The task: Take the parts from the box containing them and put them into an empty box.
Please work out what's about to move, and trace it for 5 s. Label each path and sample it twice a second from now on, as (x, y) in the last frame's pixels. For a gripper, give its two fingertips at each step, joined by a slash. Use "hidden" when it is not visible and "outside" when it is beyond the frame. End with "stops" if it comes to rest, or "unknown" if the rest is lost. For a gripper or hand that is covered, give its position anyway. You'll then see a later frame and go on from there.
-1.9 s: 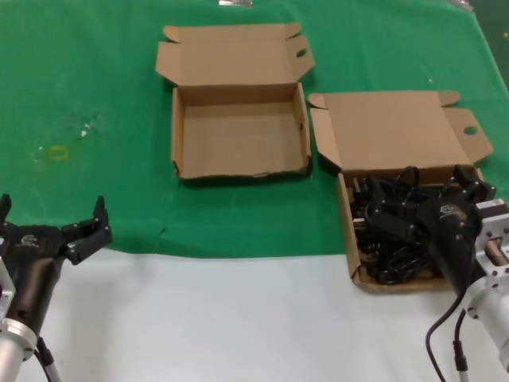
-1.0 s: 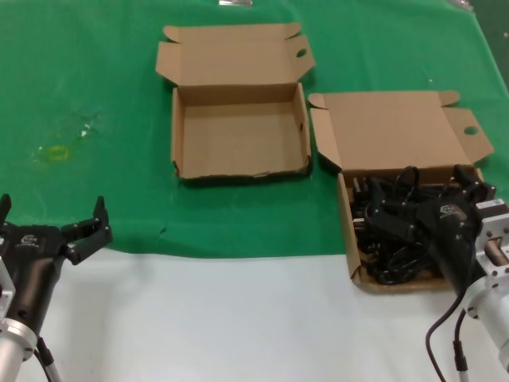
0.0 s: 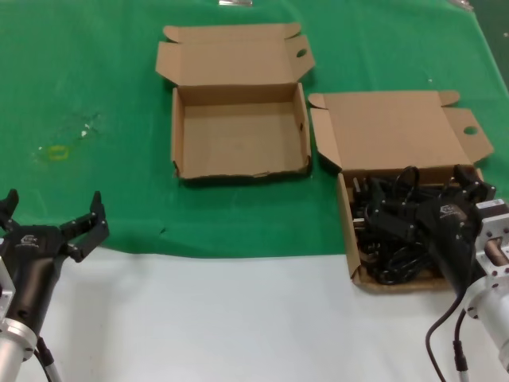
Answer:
bundled black power cord: (414, 205) (414, 205) (414, 205) (414, 205) (414, 205) (414, 205) (414, 205) (414, 205) (414, 206) (413, 203) (408, 173)
robot's left gripper: (9, 200)/(92, 198) (23, 195)/(82, 193) (42, 190)/(67, 189) (50, 189)/(59, 189) stops
robot's right gripper: (377, 188)/(454, 172) (364, 191)/(440, 165) (354, 189)/(422, 140) (359, 211)/(400, 138) (399, 268)/(397, 184) (433, 263)/(411, 185) (431, 252)/(409, 180) (421, 240)/(404, 182) (416, 229)/(405, 192) (415, 222)/(411, 208) (417, 191)/(414, 179)

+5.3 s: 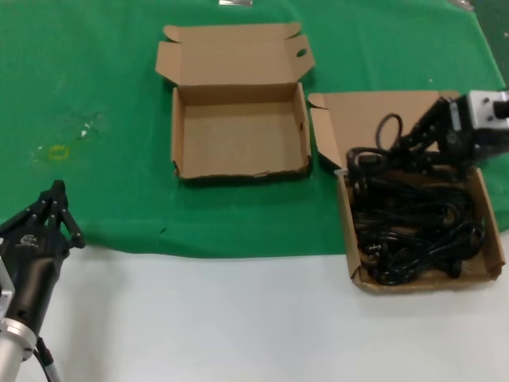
bundled black power cord: (406, 154) (348, 132) (297, 115) (262, 109) (250, 110) (247, 112) (246, 125) (246, 141) stops
robot's left gripper: (52, 189)/(58, 189) (52, 189)/(58, 189) (52, 189)/(58, 189) (52, 189)/(58, 189) (52, 189)/(58, 189) (52, 189)/(58, 189) (52, 189)/(58, 189) (52, 189)/(58, 189) (52, 189)/(58, 189) (50, 189)/(59, 189) (41, 190)/(67, 189)
robot's right gripper: (398, 166)/(396, 154) (340, 141)/(338, 129) (288, 121)/(286, 110) (251, 116)/(249, 105) (234, 124)/(232, 113) (236, 129)/(235, 118) (237, 126)/(237, 114) (242, 128)/(241, 105) (246, 123)/(248, 75) (236, 145)/(242, 80) (208, 187)/(232, 121)

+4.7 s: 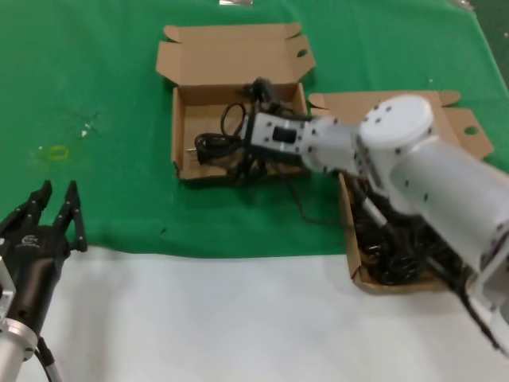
robot's left gripper: (46, 189)/(63, 189) (35, 191)/(73, 190) (14, 198)/(89, 196) (6, 202)/(94, 199) stops
robot's right gripper: (223, 165)/(236, 97) (204, 195)/(237, 132) (221, 199)/(271, 149) (275, 194)/(338, 160) (356, 188)/(430, 169) (379, 186)/(456, 170) stops

